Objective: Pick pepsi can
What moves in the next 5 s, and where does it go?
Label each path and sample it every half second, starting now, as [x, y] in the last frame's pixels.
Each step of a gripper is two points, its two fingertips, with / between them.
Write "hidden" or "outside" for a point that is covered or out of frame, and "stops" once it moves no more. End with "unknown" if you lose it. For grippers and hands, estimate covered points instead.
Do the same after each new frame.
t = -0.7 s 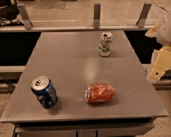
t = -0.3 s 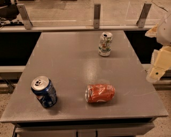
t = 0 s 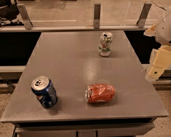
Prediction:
blue Pepsi can: [45, 92] [45, 92] [45, 92] [45, 92] [45, 92] [45, 92] [45, 92] [45, 92] [44, 92] [45, 90] [49, 81]
robot gripper: [149, 80]/[145, 34] [120, 74]/[113, 33] [97, 72]/[89, 33] [81, 74]/[71, 37] [73, 80]/[58, 47] [65, 87]/[44, 56] [61, 96]/[36, 69] [59, 103]/[34, 78] [53, 102]/[34, 84] [50, 96]/[37, 83] [55, 88]/[39, 74]

